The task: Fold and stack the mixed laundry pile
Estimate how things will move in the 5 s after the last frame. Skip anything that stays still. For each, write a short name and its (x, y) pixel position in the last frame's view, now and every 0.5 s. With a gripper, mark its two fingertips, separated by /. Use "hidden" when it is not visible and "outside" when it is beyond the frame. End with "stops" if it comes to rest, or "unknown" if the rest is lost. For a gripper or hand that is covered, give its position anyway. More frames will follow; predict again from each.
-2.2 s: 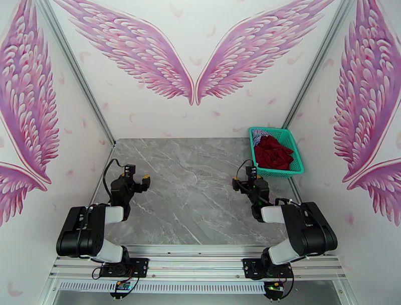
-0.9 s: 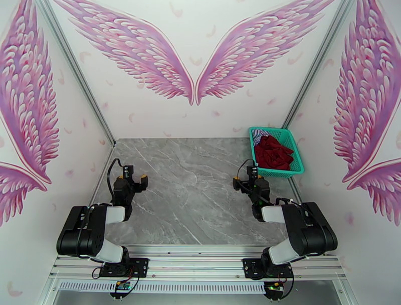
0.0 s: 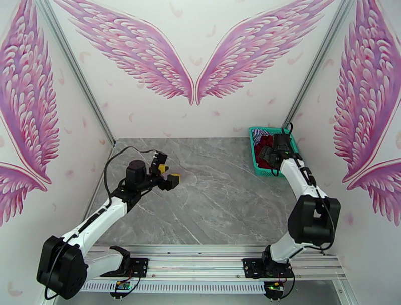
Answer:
dark red t-shirt: (273, 153) (273, 153) (273, 153) (272, 153) (271, 153) (267, 150) (247, 146) (217, 143) (210, 158) (202, 173) (197, 181)
left gripper: (179, 175)/(166, 167) (187, 178)/(174, 170) (190, 178)/(176, 172) (190, 180)/(177, 174) (191, 183)/(177, 176) (191, 182)/(178, 175) (186, 175)/(173, 169) (177, 165)/(164, 160) (176, 172)/(166, 165) (175, 179)/(167, 170) (172, 180)/(168, 172)
right gripper: (260, 153)/(271, 146) (265, 152)/(275, 145) (268, 150)/(275, 145) (265, 150)/(270, 146) (262, 150)/(265, 147) (254, 144)/(256, 141) (234, 122)/(236, 119) (209, 95)/(211, 92) (209, 128)/(213, 122) (210, 161)/(215, 152) (212, 181)/(216, 173)

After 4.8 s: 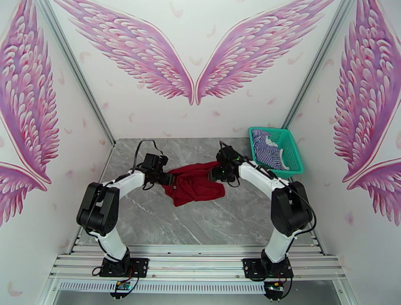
dark red t-shirt: (197, 181) (197, 181) (187, 158) (182, 163) (179, 177) (177, 185) (177, 185) (180, 184) (184, 183) (182, 174) (177, 139)
left gripper: (174, 183)/(168, 172) (170, 177)/(168, 173) (157, 146)/(155, 144) (156, 147)/(155, 145) (160, 158)/(160, 156) (163, 165)/(162, 163) (163, 165)/(163, 163) (162, 164)/(162, 162) (162, 163)/(161, 162) (154, 153)/(154, 151) (129, 122)/(127, 120)
right gripper: (210, 179)/(216, 168) (214, 184)/(216, 180) (219, 152)/(220, 150) (214, 153)/(216, 149) (206, 164)/(209, 158) (195, 173)/(198, 166) (179, 177)/(181, 173) (183, 170)/(184, 168) (191, 164)/(192, 161) (199, 154)/(200, 151) (224, 116)/(225, 113)

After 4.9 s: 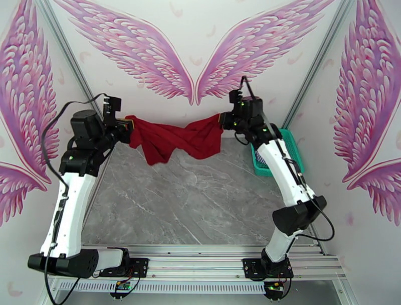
dark red t-shirt: (175, 138) (182, 142) (184, 146) (186, 168) (189, 190) (190, 198) (190, 198) (192, 196) (186, 189) (185, 187) (186, 186)
left gripper: (133, 122)/(131, 120) (113, 121)/(111, 119) (135, 116)/(133, 114) (142, 145)/(141, 143) (149, 174)/(148, 172) (160, 185)/(155, 178) (164, 186)/(157, 178) (157, 192)/(153, 189) (157, 168)/(154, 166) (162, 159)/(155, 156) (161, 160)/(154, 157)
right gripper: (219, 119)/(221, 116) (241, 104)/(243, 101) (232, 104)/(234, 102) (233, 137)/(235, 134) (233, 170)/(236, 166) (221, 183)/(227, 175) (210, 177)/(217, 169) (211, 165)/(215, 162) (222, 171)/(223, 169) (223, 177)/(224, 176) (226, 180)/(228, 179)

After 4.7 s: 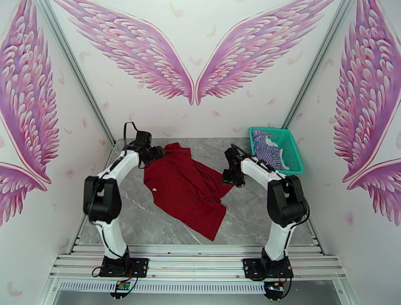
dark red t-shirt: (185, 186) (186, 185) (188, 184) (189, 183) (189, 183) (189, 183) (188, 182) (183, 172) (176, 154) (178, 161) (181, 165)
left gripper: (164, 156)/(156, 151) (159, 164)/(153, 162) (154, 173)/(150, 172) (157, 182)/(144, 185) (161, 202)/(147, 207) (159, 204)/(154, 205) (160, 194)/(157, 194) (144, 160)/(142, 158) (119, 115)/(116, 113) (107, 105)/(104, 103) (122, 138)/(120, 136)
right gripper: (224, 180)/(225, 178) (229, 180)/(231, 179) (233, 180)/(236, 179) (236, 183)/(248, 187) (235, 189)/(248, 195) (236, 188)/(248, 196) (239, 189)/(244, 192) (242, 177)/(245, 178) (259, 144)/(261, 142) (280, 134)/(282, 131) (266, 154)/(268, 151)

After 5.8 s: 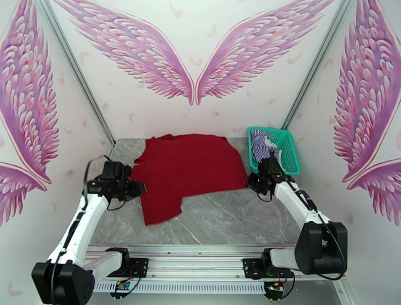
dark red t-shirt: (185, 171) (187, 178) (190, 186) (191, 191) (191, 188) (190, 185) stops
left gripper: (145, 189)/(143, 187) (148, 180)/(146, 179) (152, 171)/(149, 171) (154, 167)/(150, 168) (152, 181)/(145, 184) (150, 195)/(139, 200) (149, 208)/(135, 213) (148, 213)/(138, 216) (146, 217)/(141, 218) stops
right gripper: (246, 184)/(247, 182) (236, 178)/(238, 177) (226, 172)/(229, 173) (220, 169)/(223, 170) (224, 175)/(230, 177) (229, 180)/(237, 184) (234, 187)/(244, 192) (244, 195)/(253, 202) (250, 202)/(258, 209) (251, 206)/(255, 210) (253, 201)/(255, 203)

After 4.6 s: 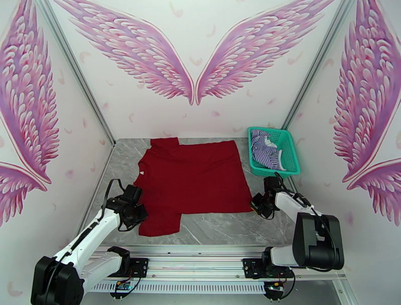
dark red t-shirt: (190, 183) (190, 183) (190, 174) stops
left gripper: (144, 218)/(142, 218) (143, 216)/(140, 216) (141, 196)/(138, 196) (143, 185)/(140, 186) (144, 181)/(137, 185) (155, 191)/(150, 194) (167, 202)/(163, 202) (173, 200)/(170, 200) (171, 190)/(169, 190) (171, 180)/(165, 180) (174, 177)/(162, 177)
right gripper: (252, 206)/(254, 209) (253, 200)/(256, 202) (248, 181)/(251, 183) (244, 178)/(247, 180) (239, 175)/(245, 178) (229, 179)/(236, 183) (218, 184)/(228, 189) (214, 185)/(225, 190) stops

